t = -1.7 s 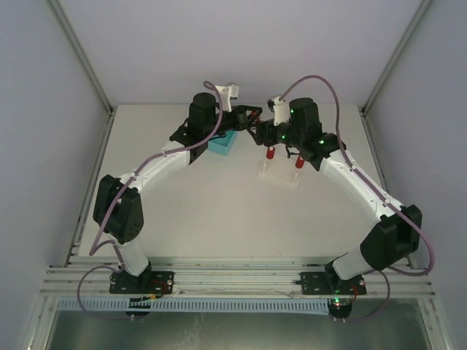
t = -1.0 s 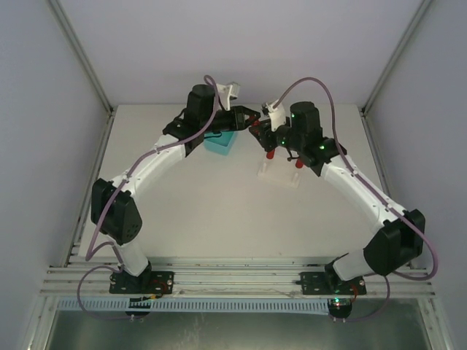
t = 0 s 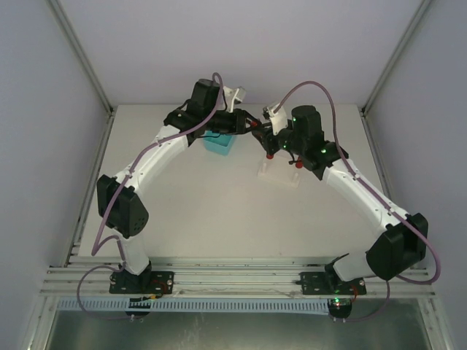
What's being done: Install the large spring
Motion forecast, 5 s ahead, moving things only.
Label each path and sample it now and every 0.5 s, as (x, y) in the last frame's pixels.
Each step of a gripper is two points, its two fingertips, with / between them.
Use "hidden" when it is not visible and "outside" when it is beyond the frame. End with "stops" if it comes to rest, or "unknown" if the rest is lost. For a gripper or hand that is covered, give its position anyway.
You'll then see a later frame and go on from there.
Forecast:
large red spring: (253, 125) (255, 128) (257, 136) (261, 158) (264, 164) (263, 161) (263, 160) hidden hidden hidden hidden
robot's left gripper: (255, 126)/(262, 125) (257, 127)/(262, 126) (256, 132)/(262, 135) (259, 155)/(264, 161) (263, 160)/(268, 166) (266, 157)/(271, 163) (266, 155)/(271, 161) stops
robot's right gripper: (252, 133)/(259, 128) (251, 140)/(263, 131) (269, 159)/(295, 148) (299, 163)/(329, 164) (306, 164)/(337, 167) (309, 165)/(341, 167) stops

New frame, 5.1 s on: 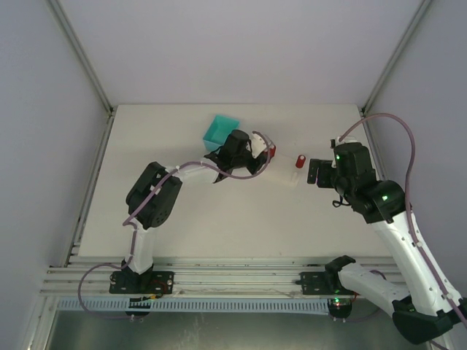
robot's left gripper: (266, 153)/(271, 159) (264, 155)/(269, 161) (264, 157)/(269, 162) (261, 159)/(267, 166) (256, 148)/(264, 155) (222, 114)/(230, 116) (221, 127)/(229, 129) (208, 120)/(218, 122) (208, 129)/(215, 131) (208, 142)/(209, 142) (205, 142)/(206, 142)
robot's right gripper: (311, 164)/(344, 165) (311, 164)/(344, 166) (312, 165)/(345, 166) (312, 164)/(345, 165) (312, 165)/(346, 166) (314, 171)/(347, 174) (308, 165)/(341, 167) (300, 161)/(332, 163) stops

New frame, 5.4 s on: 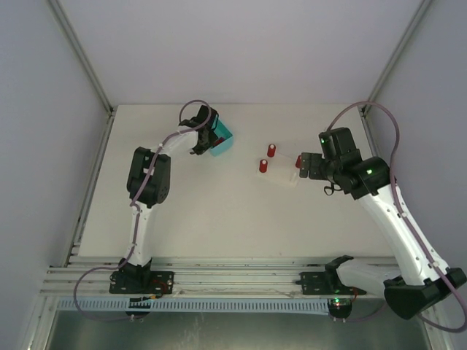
large red spring: (218, 141) (214, 140) hidden hidden hidden hidden hidden hidden (204, 139) stops
robot's left gripper: (205, 146)/(208, 144) (203, 141)/(211, 136) (213, 125)/(222, 126) (207, 129)/(216, 134) (210, 128)/(218, 134) (217, 144)/(223, 147) (219, 145)/(220, 146) (219, 130)/(220, 130) (216, 118)/(221, 119) (208, 137)/(215, 139) (202, 137)/(211, 140)

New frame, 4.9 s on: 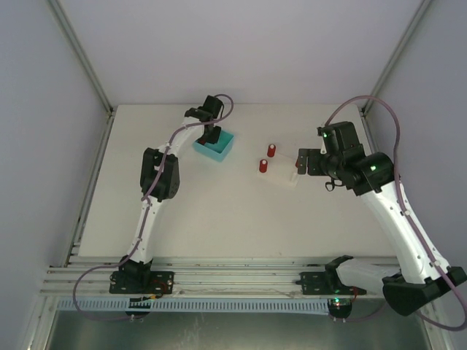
large red spring: (204, 139) hidden hidden (224, 121) (255, 143) (265, 147) (268, 145) (295, 165) (296, 168) (295, 169) (295, 174)
robot's left gripper: (203, 137)/(212, 139) (205, 142)/(214, 145) (208, 142)/(215, 144) (214, 120)/(222, 121) (255, 143)/(259, 150) (267, 143)/(270, 151) (267, 144)/(270, 153) (226, 140)/(245, 155) (181, 136)/(206, 142) (176, 136)/(201, 143) (175, 137)/(200, 143)
robot's right gripper: (300, 158)/(332, 159) (300, 158)/(332, 159) (301, 157)/(333, 159) (298, 154)/(330, 157) (277, 131)/(292, 139) (264, 144)/(276, 150) (260, 148)/(266, 150) (292, 166)/(300, 167) (292, 168)/(300, 169) (292, 169)/(300, 170) (292, 173)/(299, 175)

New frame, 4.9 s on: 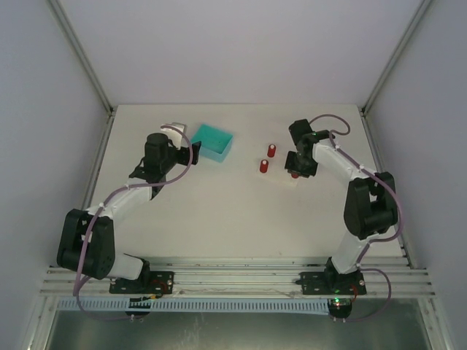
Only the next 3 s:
robot's left gripper: (175, 136)/(200, 143) (175, 136)/(200, 143) (169, 143)/(194, 146) (144, 159)/(170, 157) (139, 167)/(165, 165) stops
robot's right gripper: (293, 172)/(300, 174) (288, 175)/(302, 179) (311, 162)/(338, 171) (317, 172)/(342, 177) (310, 169)/(335, 171) (312, 167)/(338, 170) (312, 166)/(338, 169)

